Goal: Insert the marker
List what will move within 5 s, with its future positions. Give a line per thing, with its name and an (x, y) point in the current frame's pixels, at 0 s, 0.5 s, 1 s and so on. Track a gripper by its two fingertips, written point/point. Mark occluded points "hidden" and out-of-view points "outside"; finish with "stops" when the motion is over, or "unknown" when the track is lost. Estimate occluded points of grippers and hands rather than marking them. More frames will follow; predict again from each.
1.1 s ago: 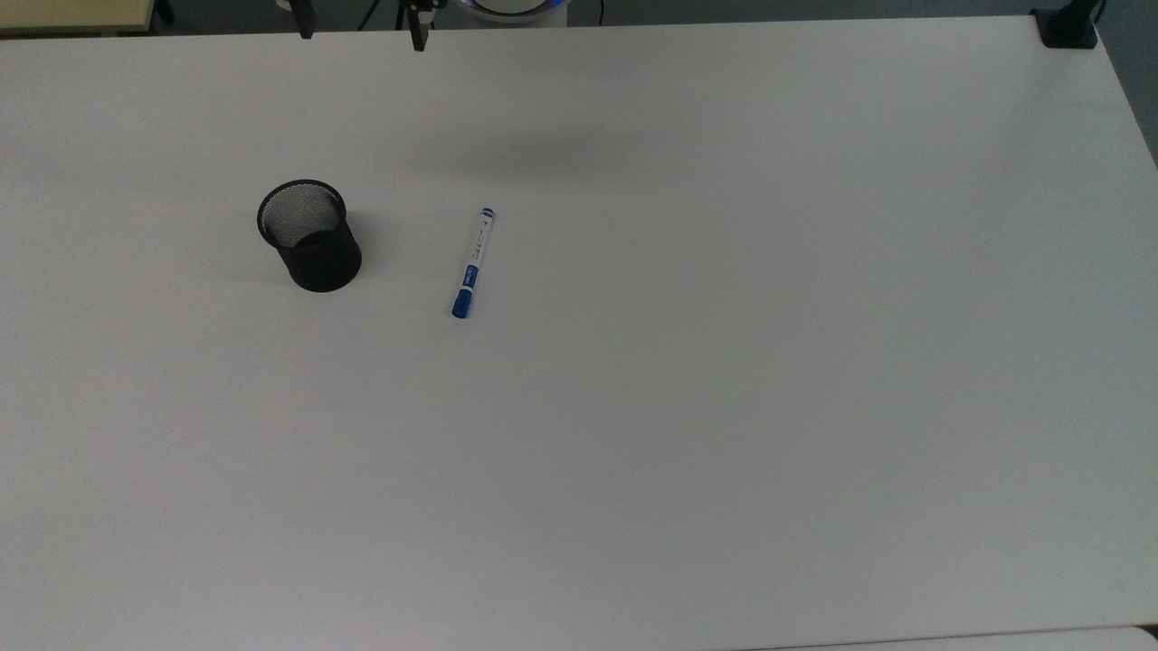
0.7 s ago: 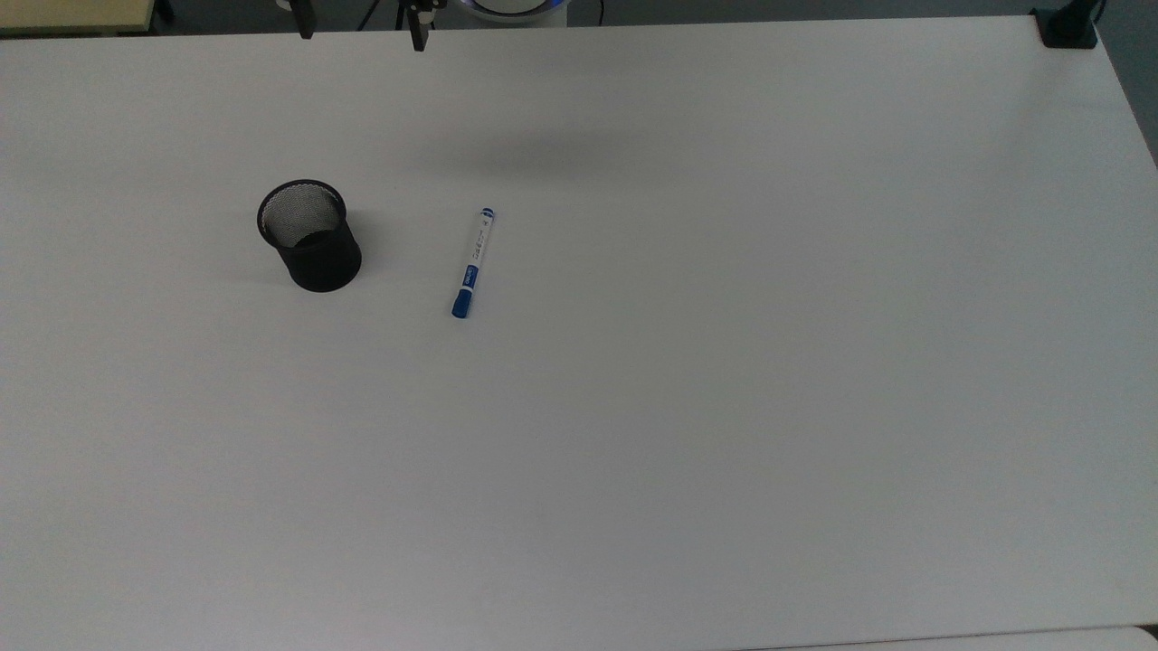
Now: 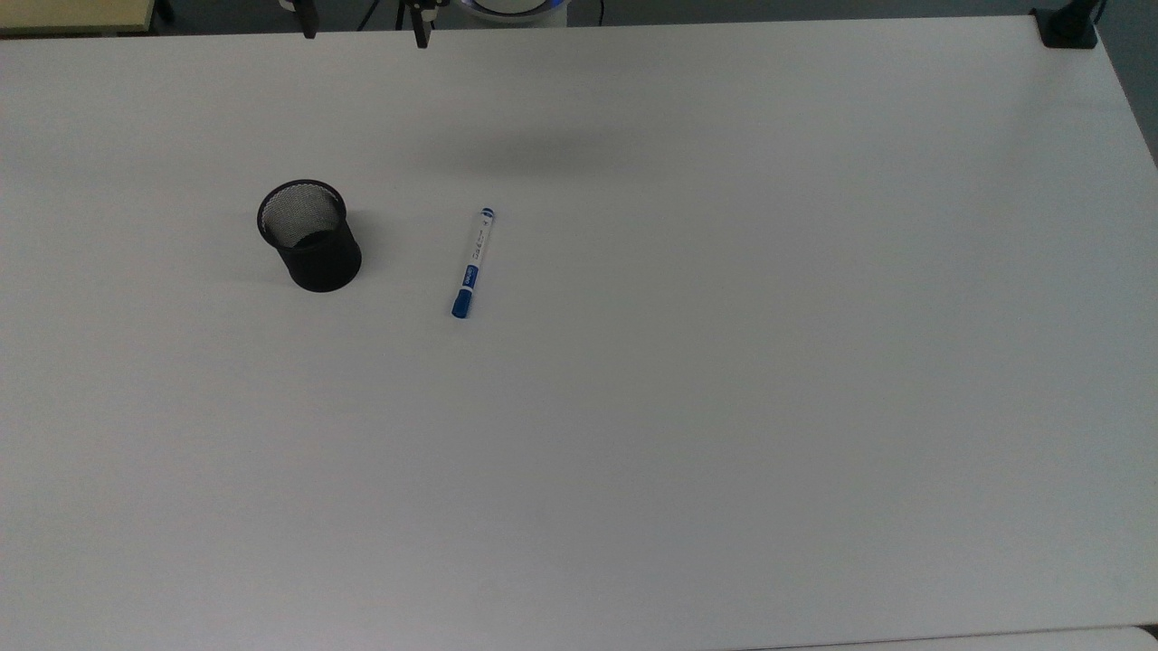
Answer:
blue and white marker: (474, 264) (474, 264) (474, 264) (474, 264) (473, 264) (465, 262) (434, 219) (364, 173) (280, 185) (284, 233) (283, 236)
gripper: (315, 33)/(418, 42) (335, 116)/(430, 117) (366, 206)/(450, 217) (401, 266)/(466, 280) (418, 290)/(468, 304) (443, 301)/(456, 304) (417, 265)/(432, 269) (315, 175)/(331, 180) (243, 206)/(260, 210) (252, 255)/(268, 259) (252, 260)/(268, 264)

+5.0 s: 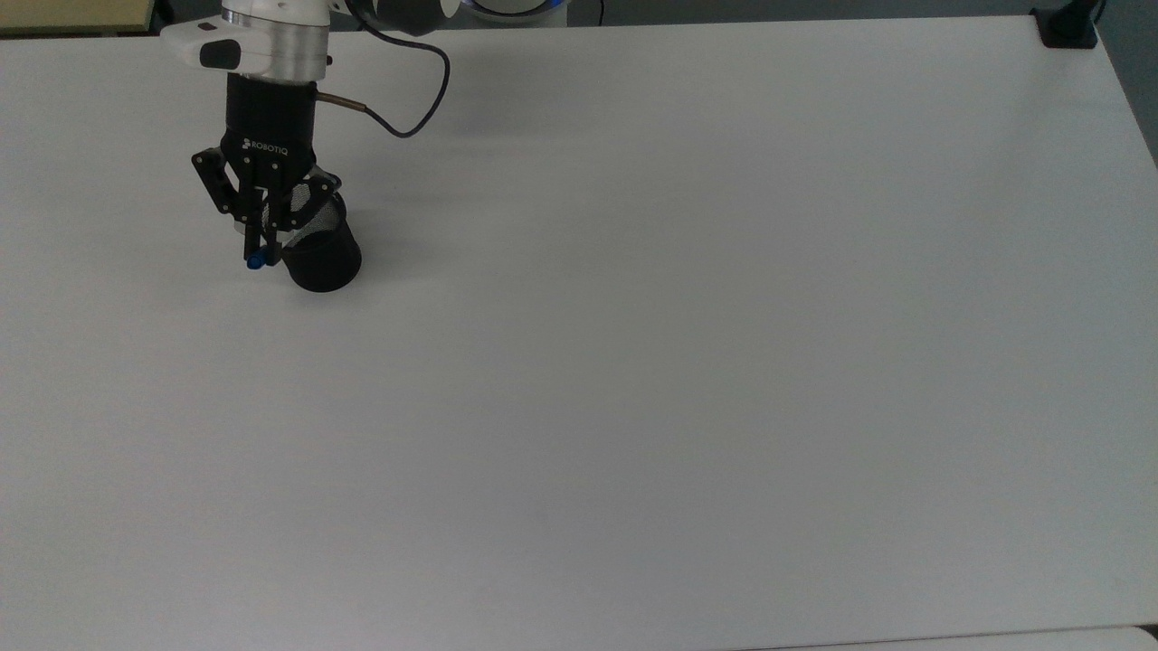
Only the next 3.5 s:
blue and white marker: (286, 237) (254, 224) (265, 226) (299, 235) stops
gripper: (254, 261)/(270, 264) (223, 240)/(239, 245) (233, 243)/(249, 247) (213, 228)/(290, 247) (202, 202)/(288, 226) (237, 76)/(330, 105) (304, 17)/(400, 40) (299, 45)/(400, 60)

